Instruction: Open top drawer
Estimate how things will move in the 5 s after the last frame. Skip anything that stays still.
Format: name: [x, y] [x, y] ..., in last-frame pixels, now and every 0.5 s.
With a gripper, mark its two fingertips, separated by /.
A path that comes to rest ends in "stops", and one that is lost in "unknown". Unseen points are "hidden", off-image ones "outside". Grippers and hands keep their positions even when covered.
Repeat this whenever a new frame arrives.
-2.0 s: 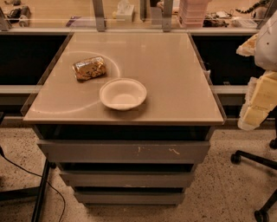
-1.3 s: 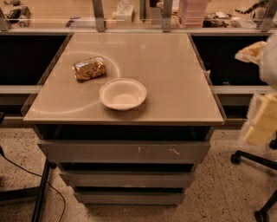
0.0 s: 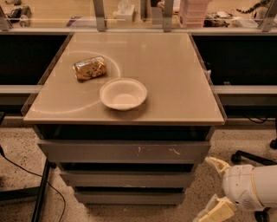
grey top drawer: [124, 144] [124, 144] [124, 144] [124, 144] [124, 144] [123, 146] [122, 150] [122, 151] [122, 151] [122, 154] [122, 155]
white gripper with yellow fingers: [206, 159]/[194, 220] [194, 151]/[184, 208] [191, 139]/[180, 193] [184, 130]/[174, 175] [181, 132]/[172, 171] [177, 139]/[171, 160] [175, 147]/[173, 156] [175, 147]/[172, 156] [175, 148]/[173, 157] [175, 153]/[173, 162] [175, 153]/[173, 162]

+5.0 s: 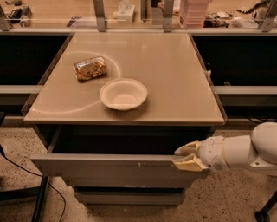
white gripper with yellow fingers: [175, 153]/[173, 162] [178, 158]/[176, 166] [185, 166]/[184, 170] [184, 166]/[183, 170] [184, 166]/[183, 170] [185, 156]/[178, 177] [194, 142]/[177, 196] [187, 150]/[176, 183] [183, 157]/[178, 173] [181, 162]/[181, 166] [180, 162]/[180, 166]

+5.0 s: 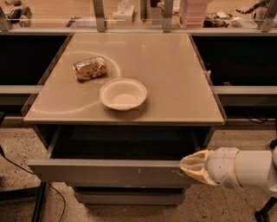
grey top drawer: [121, 159] [121, 159] [121, 159] [121, 159] [120, 160] [120, 164] [119, 169] stops
white gripper with yellow fingers: [180, 162]/[180, 166] [181, 158]/[177, 173] [187, 149]/[173, 195] [190, 146]/[175, 199] [187, 151]/[172, 192] [181, 163]/[174, 182] [178, 172]/[176, 184] [178, 172]/[176, 183] [177, 170]/[175, 181] [180, 166]/[176, 189] [187, 150]/[179, 209]

